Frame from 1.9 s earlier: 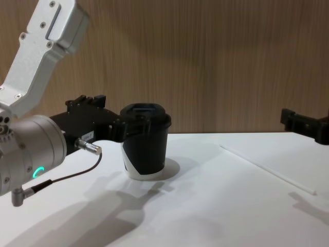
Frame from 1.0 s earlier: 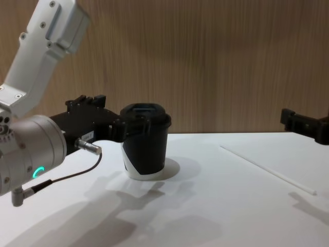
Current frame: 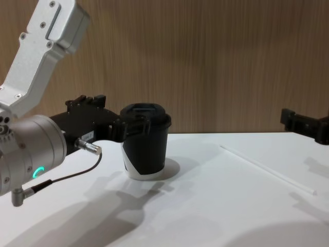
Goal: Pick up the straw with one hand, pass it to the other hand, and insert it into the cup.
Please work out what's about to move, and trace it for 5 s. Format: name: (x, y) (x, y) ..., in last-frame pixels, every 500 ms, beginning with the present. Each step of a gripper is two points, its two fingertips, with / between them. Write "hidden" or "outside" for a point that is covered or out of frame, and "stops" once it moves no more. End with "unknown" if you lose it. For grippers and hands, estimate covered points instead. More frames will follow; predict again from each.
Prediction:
right gripper: (285, 116)/(328, 112) (285, 119)/(328, 111) (287, 130)/(327, 118) (286, 139)/(324, 125) (285, 147)/(320, 132) (284, 158)/(317, 142) (284, 170)/(316, 155) (284, 178)/(315, 163) (284, 182)/(312, 167) (286, 183)/(308, 171) (289, 184)/(302, 176)

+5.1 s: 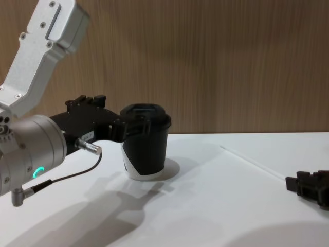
white straw: (268, 169) (266, 172) (263, 172) (266, 133) (269, 76) (271, 30) (268, 10) (249, 8) (232, 10) (228, 15) (227, 17)
left gripper: (147, 125)/(101, 101) (147, 125)/(101, 101) (147, 125)/(101, 101) (147, 125)/(101, 101) (147, 125)/(101, 101) (147, 125)/(101, 101) (149, 122)/(103, 98) (161, 104)/(114, 85) (181, 67)/(133, 61) (181, 32)/(144, 39) (192, 12)/(154, 20)
right gripper: (290, 184)/(301, 178) (292, 186)/(298, 183) (294, 185)/(298, 183) (297, 148)/(301, 147) (301, 94)/(305, 92) (294, 43)/(299, 41) (269, 7)/(273, 6) (246, 4)/(250, 3) (240, 12)/(244, 10) (245, 26)/(249, 24) (247, 31)/(251, 28)

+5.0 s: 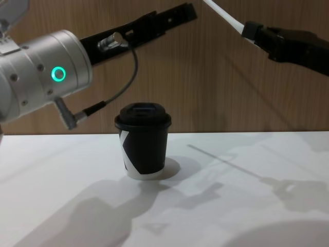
white straw: (227, 17) (227, 17) (227, 17) (227, 17) (227, 17) (227, 18) (224, 21) (213, 26) (202, 32) (191, 37) (167, 34)
left gripper: (192, 12)/(154, 20) (206, 2)/(167, 12) (215, 0)/(177, 8) (222, 0)/(185, 4) (225, 0)/(191, 3) (225, 0)/(201, 2) (223, 3)/(216, 3) (215, 9)/(209, 9) (207, 16)/(201, 16) (199, 22)/(193, 22) (177, 18)/(170, 17)
right gripper: (247, 31)/(251, 28) (247, 32)/(251, 29) (247, 32)/(251, 30) (247, 32)/(251, 30) (247, 32)/(251, 30) (247, 32)/(251, 30) (247, 33)/(251, 30) (241, 33)/(254, 30) (236, 33)/(258, 29) (230, 32)/(262, 29) (230, 32)/(262, 29)

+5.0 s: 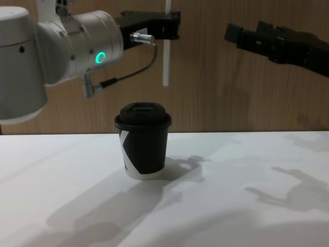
white straw: (167, 34) (149, 35) (147, 33) (137, 34) (122, 39) (118, 45) (123, 50) (129, 55) (133, 56) (135, 54) (135, 57)
left gripper: (177, 18)/(170, 17) (161, 19)/(155, 18) (160, 17)/(154, 16) (150, 17)/(144, 16) (133, 23)/(126, 23) (129, 31)/(122, 30) (133, 37)/(126, 37) (138, 44)/(131, 44) (142, 44)/(136, 44) (144, 42)/(137, 42) (145, 45)/(138, 45)

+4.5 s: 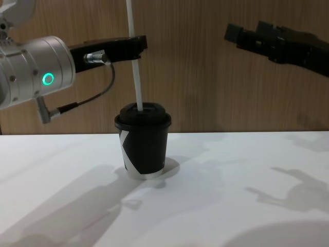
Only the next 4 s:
white straw: (135, 54) (135, 57) (136, 61) (136, 65) (134, 77) (132, 88) (131, 93) stops
left gripper: (144, 42)/(137, 42) (145, 45)/(138, 45) (145, 48)/(139, 48) (147, 53)/(139, 53) (151, 66)/(135, 66) (156, 79)/(131, 78) (155, 87)/(123, 85) (151, 91)/(111, 88) (149, 94)/(104, 90)

